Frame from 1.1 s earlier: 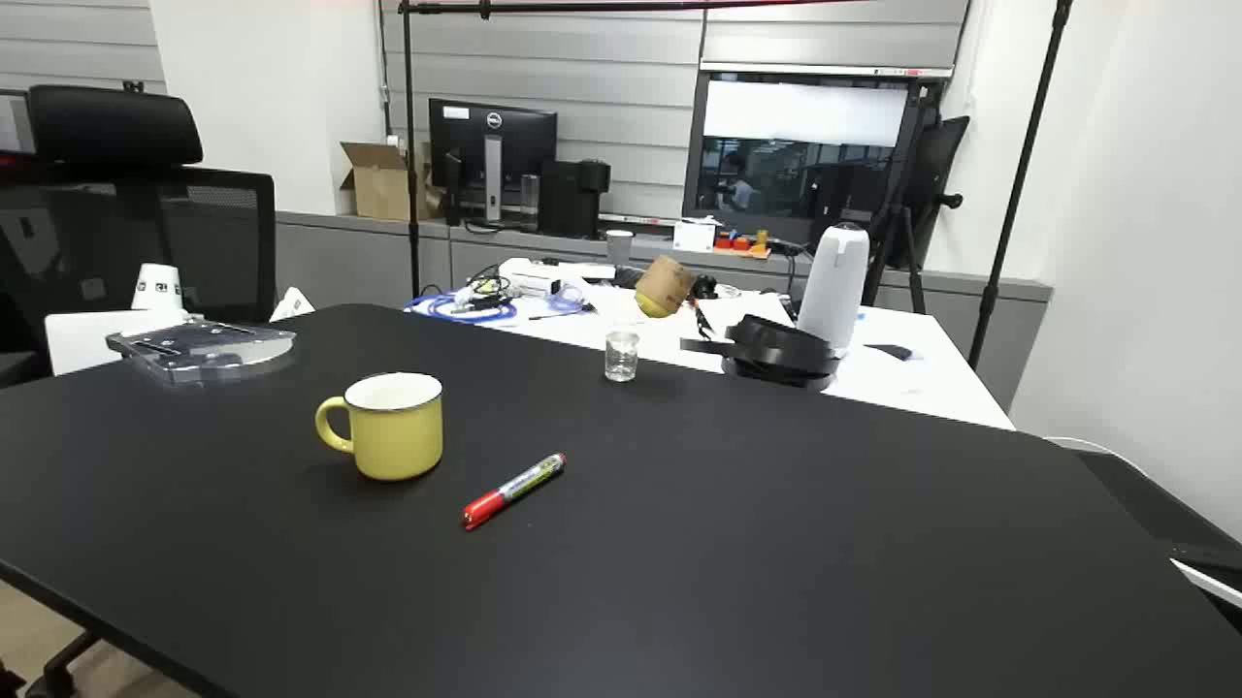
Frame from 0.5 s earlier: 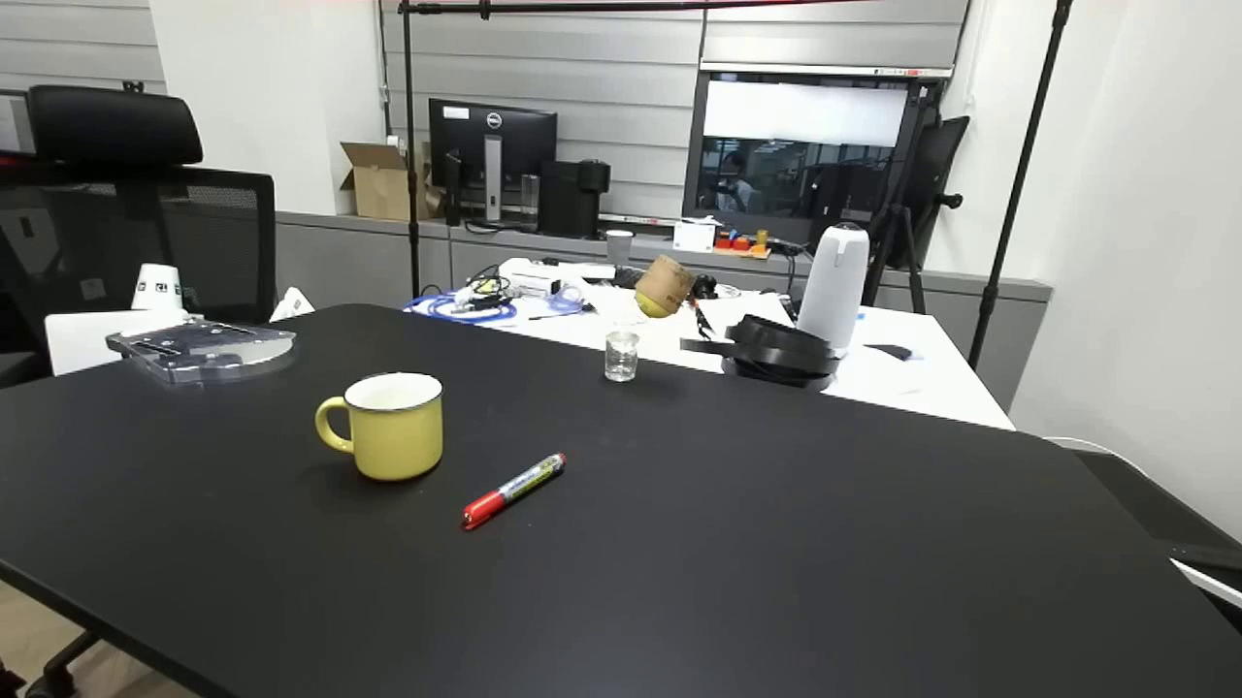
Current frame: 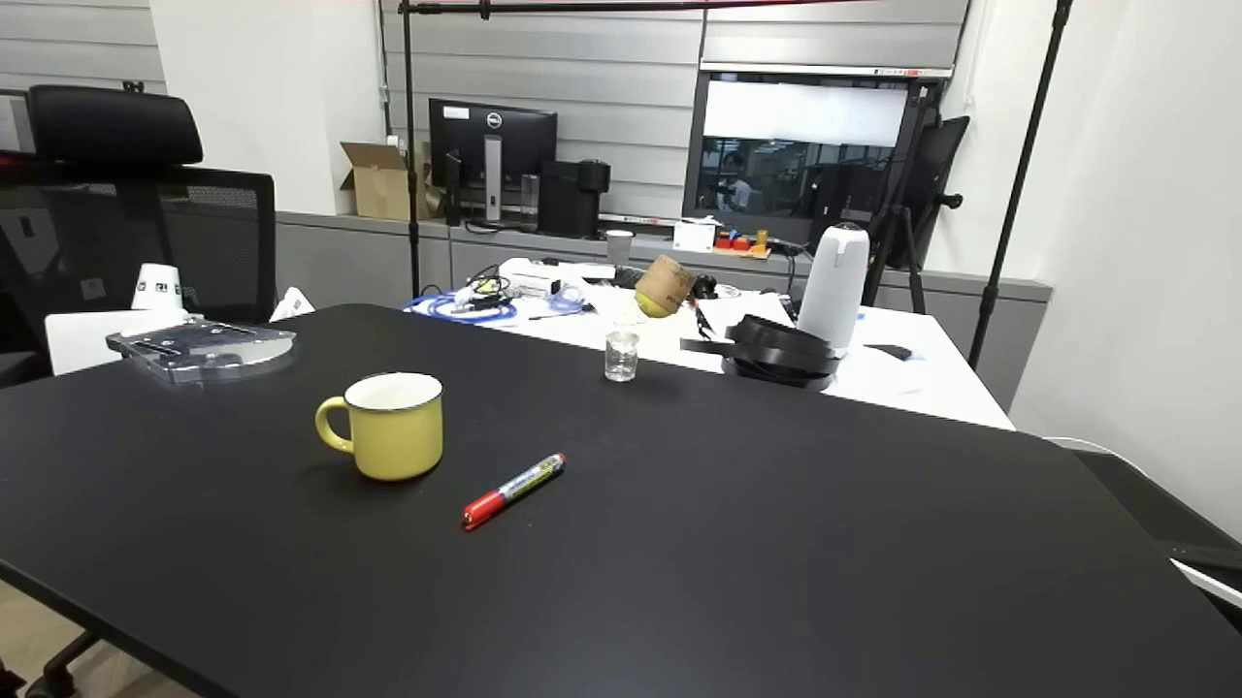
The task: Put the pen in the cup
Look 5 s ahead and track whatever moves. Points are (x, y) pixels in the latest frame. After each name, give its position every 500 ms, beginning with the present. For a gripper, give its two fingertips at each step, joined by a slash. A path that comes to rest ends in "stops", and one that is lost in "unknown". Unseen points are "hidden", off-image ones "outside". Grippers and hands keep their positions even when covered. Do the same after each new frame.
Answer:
gripper: outside (584, 134)/(502, 144) (558, 242)/(498, 236) (542, 258)/(484, 243) (514, 344)/(456, 316) (535, 425)/(474, 396) (543, 483)/(481, 451) (530, 493)/(469, 463) (537, 506)/(480, 475) (542, 509)/(504, 487) (531, 501)/(519, 494)

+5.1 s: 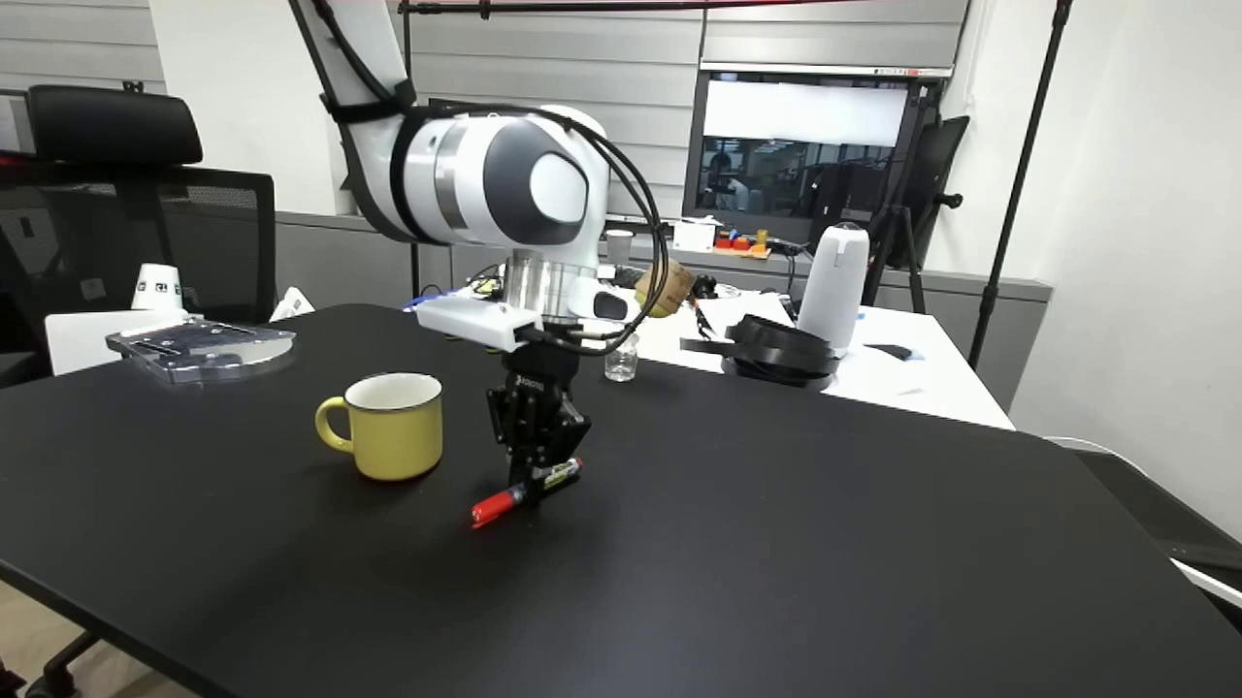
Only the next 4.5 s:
red-capped marker pen: (526, 493) (532, 423) (511, 341) (450, 316) (432, 328) (431, 342) (425, 360) (413, 370) (408, 397) (406, 404)
gripper: (532, 499)/(520, 492) (554, 436)/(541, 431) (518, 338)/(504, 335) (451, 315)/(437, 313) (444, 330)/(429, 328) (448, 341)/(434, 340) (429, 364)/(416, 363) (418, 373)/(406, 372) (420, 379)/(391, 375) (420, 391)/(373, 385)

